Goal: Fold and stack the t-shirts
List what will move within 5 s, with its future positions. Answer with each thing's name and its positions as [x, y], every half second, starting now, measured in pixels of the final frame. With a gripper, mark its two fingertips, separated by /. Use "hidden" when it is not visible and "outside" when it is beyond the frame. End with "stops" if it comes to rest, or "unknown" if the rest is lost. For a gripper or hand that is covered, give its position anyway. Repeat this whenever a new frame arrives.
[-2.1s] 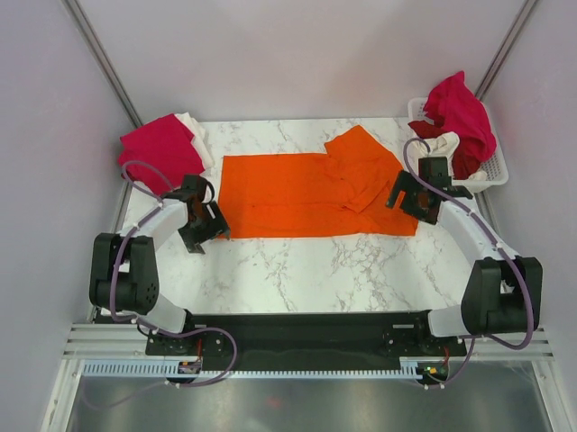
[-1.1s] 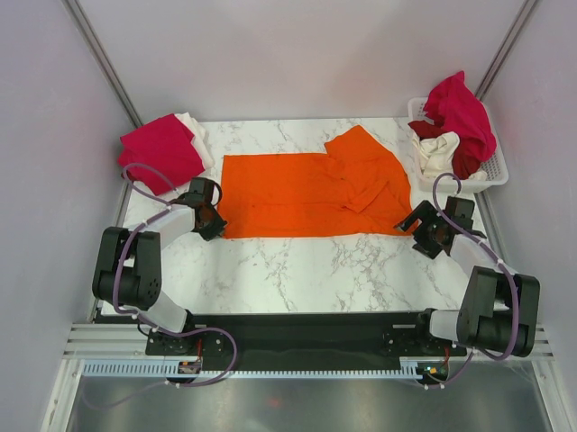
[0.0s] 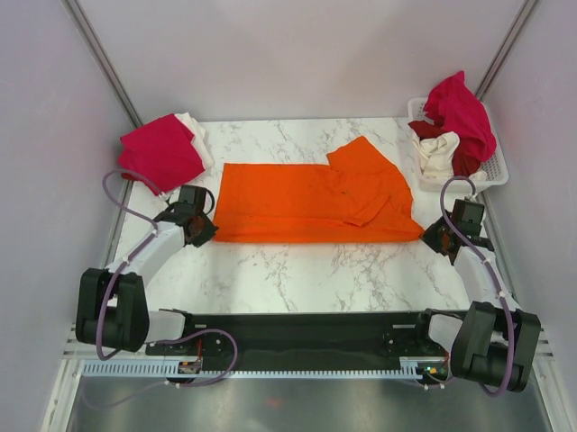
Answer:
orange t-shirt: [321, 199] [316, 210] stops
robot's left gripper: [210, 236]/[210, 236] [198, 252]/[219, 238] [202, 239]/[224, 230] [201, 239]/[222, 231] [200, 239]/[222, 231] [200, 238]/[221, 230] [199, 238]/[220, 230] [199, 238]/[220, 230] [200, 238]/[221, 230] [202, 235]/[224, 227] [220, 176]/[237, 168]
robot's right gripper: [422, 237]/[422, 237] [412, 227]/[433, 247] [370, 217]/[380, 225] [364, 218]/[372, 224] [367, 218]/[369, 220] [350, 188]/[365, 198] [345, 149]/[364, 159] [354, 131]/[372, 140] [353, 136]/[370, 143] [358, 143]/[358, 143] [355, 145]/[355, 145]

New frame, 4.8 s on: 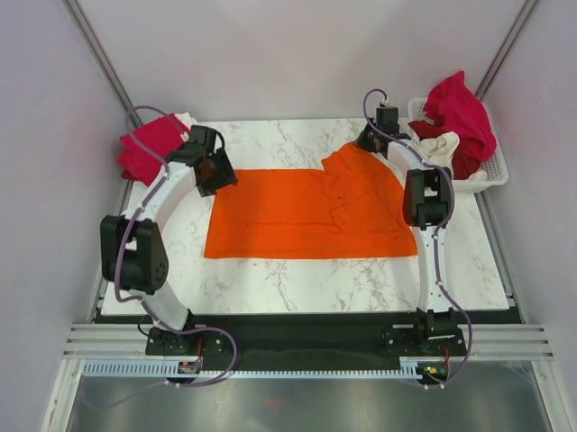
orange t-shirt: [316, 210] [316, 210] [316, 210] [316, 210] [316, 210] [316, 210] [316, 207] [314, 214] [312, 220] [311, 226] [312, 227]
robot's left gripper: [217, 191]/[235, 183] [217, 169]/[232, 162] [217, 170]/[232, 165] [220, 170]/[226, 167] [224, 169]/[224, 169] [224, 170]/[224, 170] [222, 168]/[222, 168] [216, 180]/[216, 180] [213, 190]/[213, 190] [209, 198]/[209, 198] [198, 222]/[215, 220]
robot's right gripper: [355, 144]/[355, 144] [355, 146]/[355, 146] [356, 147]/[356, 147] [356, 147]/[356, 147] [356, 147]/[356, 147] [356, 148]/[356, 148] [363, 132]/[363, 132] [373, 162]/[373, 162] [386, 185]/[386, 185] [396, 211]/[396, 211] [396, 224]/[412, 233]

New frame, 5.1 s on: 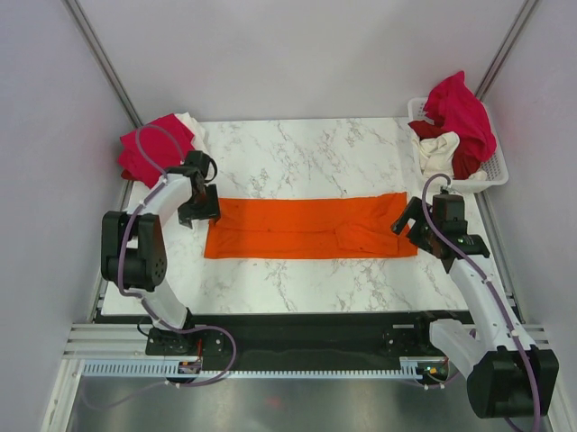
orange t-shirt: [312, 228] [309, 225] [302, 218] [293, 225] [298, 229] stops
robot's left gripper: [192, 226]/[213, 223] [207, 216]/[226, 214] [224, 230]/[240, 227] [277, 293]/[294, 291] [311, 304]/[329, 302] [295, 270]/[314, 268] [249, 299]/[267, 298] [231, 320]/[249, 320] [247, 311]/[267, 309] [263, 308]/[279, 304] [265, 313]/[280, 310]
robot's right gripper: [393, 226]/[418, 240] [379, 230]/[402, 244] [363, 197]/[384, 211] [302, 139]/[319, 147] [295, 139]/[310, 146] [326, 144]/[345, 152] [345, 228]/[370, 234] [348, 276]/[375, 284] [330, 297]/[356, 302] [326, 293]/[351, 298] [327, 293]/[344, 297]

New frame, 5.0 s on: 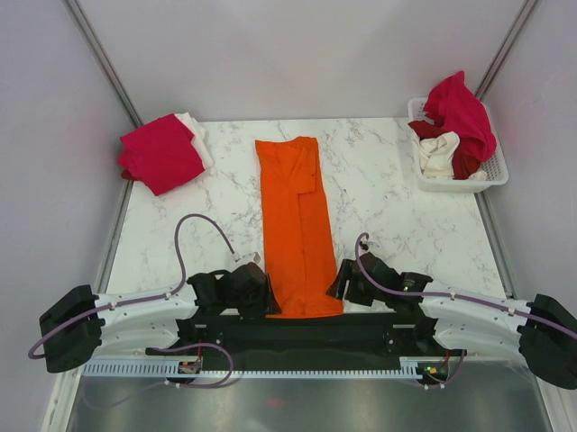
orange t-shirt: [298, 229] [297, 229] [297, 230] [297, 230] [298, 230] [298, 231] [295, 218] [295, 201] stops
robot's left gripper: [265, 313]/[280, 310] [265, 315]/[279, 312] [272, 312]/[272, 312] [273, 310]/[273, 310] [272, 311]/[272, 311] [272, 312]/[272, 312] [274, 273]/[274, 273] [270, 232]/[270, 232] [269, 211]/[269, 211] [267, 203]/[272, 202] [247, 180]/[260, 176]
robot's right gripper: [327, 293]/[345, 297] [325, 306]/[334, 308] [330, 309]/[335, 310] [334, 317]/[346, 319] [336, 315]/[340, 316] [334, 318]/[334, 318] [325, 264]/[325, 264] [328, 222]/[328, 222] [326, 204]/[326, 204] [317, 192]/[330, 194] [328, 173]/[344, 175]

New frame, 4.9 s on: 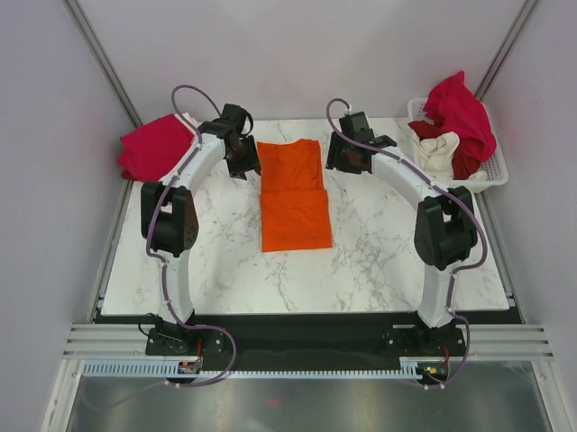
orange t-shirt: [295, 197] [295, 197] [295, 197] [295, 197] [295, 197] [294, 197] [295, 205] [297, 217] [298, 212] [298, 207] [298, 206]
robot's left gripper: [248, 178]/[261, 174] [251, 233]/[263, 230] [254, 242]/[266, 239] [253, 246]/[264, 243] [256, 249]/[266, 246] [265, 248]/[268, 247] [265, 251]/[265, 251] [260, 256]/[260, 256] [265, 217]/[265, 217] [263, 182]/[271, 179] [247, 185]/[267, 176]
robot's right gripper: [328, 166]/[344, 169] [327, 226]/[345, 230] [325, 244]/[334, 247] [328, 245]/[329, 245] [327, 245]/[327, 245] [326, 245]/[326, 245] [332, 251]/[332, 251] [337, 253]/[337, 253] [336, 217]/[337, 217] [326, 176]/[335, 179] [339, 172]/[362, 181]

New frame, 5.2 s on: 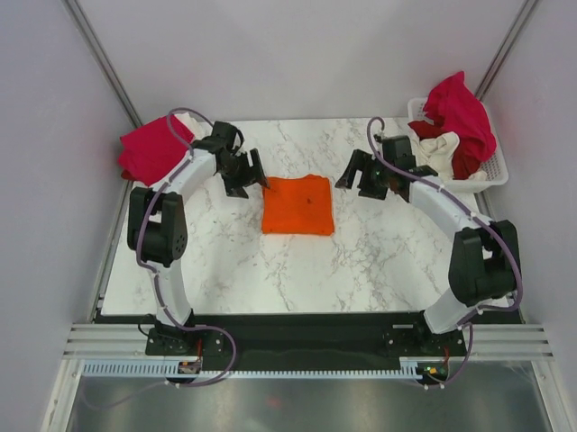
orange t-shirt: [298, 206] [298, 206] [280, 195] [260, 181] [227, 160] [201, 144] [179, 142] [169, 140] stops
robot's left gripper: [249, 196]/[269, 187] [260, 199]/[275, 192] [272, 191]/[272, 191] [250, 162]/[250, 162] [203, 126]/[203, 126] [193, 113]/[193, 113] [136, 119]/[147, 105] [132, 143]/[146, 123] [131, 165]/[146, 144] [121, 199]/[135, 175] [115, 212]/[125, 184]
robot's right gripper: [338, 185]/[359, 193] [335, 227]/[355, 234] [326, 235]/[343, 240] [325, 236]/[341, 239] stops

